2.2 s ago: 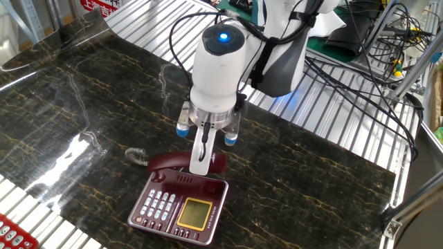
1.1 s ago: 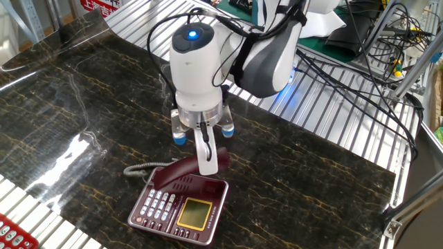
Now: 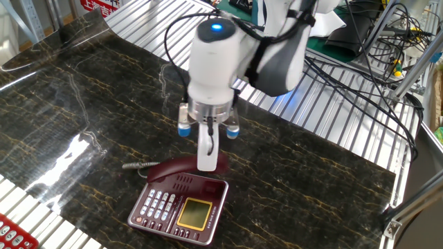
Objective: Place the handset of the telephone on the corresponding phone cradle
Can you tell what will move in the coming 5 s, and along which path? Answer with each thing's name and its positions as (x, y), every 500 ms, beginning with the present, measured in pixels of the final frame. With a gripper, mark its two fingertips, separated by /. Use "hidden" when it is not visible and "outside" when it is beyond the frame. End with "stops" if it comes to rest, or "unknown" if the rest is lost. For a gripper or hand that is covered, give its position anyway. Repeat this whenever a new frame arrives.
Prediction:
maroon telephone handset: (188, 166) (184, 163) (182, 161) (182, 158) (184, 154) (188, 160) (192, 169) (191, 173) (188, 175) stops
gripper: (204, 160)/(204, 173) (199, 158)/(199, 172) (199, 158)/(199, 172) (199, 156)/(196, 170) (202, 155)/(194, 168) (203, 156)/(196, 170) (211, 168)/(204, 182) (209, 170)/(202, 186) (202, 170)/(196, 185) stops

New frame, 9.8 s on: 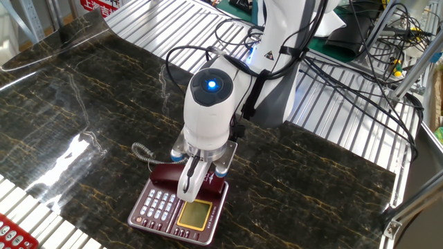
gripper: (204, 174)/(198, 188) (204, 173)/(198, 188) (204, 172)/(198, 187) (204, 172)/(198, 186) (205, 172)/(199, 186) (205, 172)/(199, 186) (205, 172)/(199, 187) (205, 172)/(199, 187) (205, 172)/(199, 187) (207, 162)/(197, 191) (205, 149)/(200, 179)

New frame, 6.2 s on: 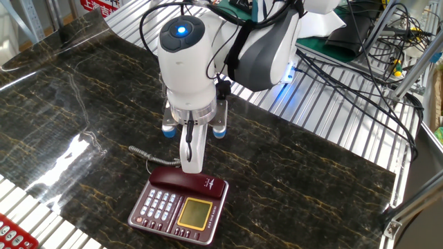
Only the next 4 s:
gripper: (205, 148)/(200, 177) (204, 150)/(201, 171) (201, 154)/(201, 154) (199, 150)/(199, 150) (197, 148)/(197, 148) (196, 146)/(196, 146) stops

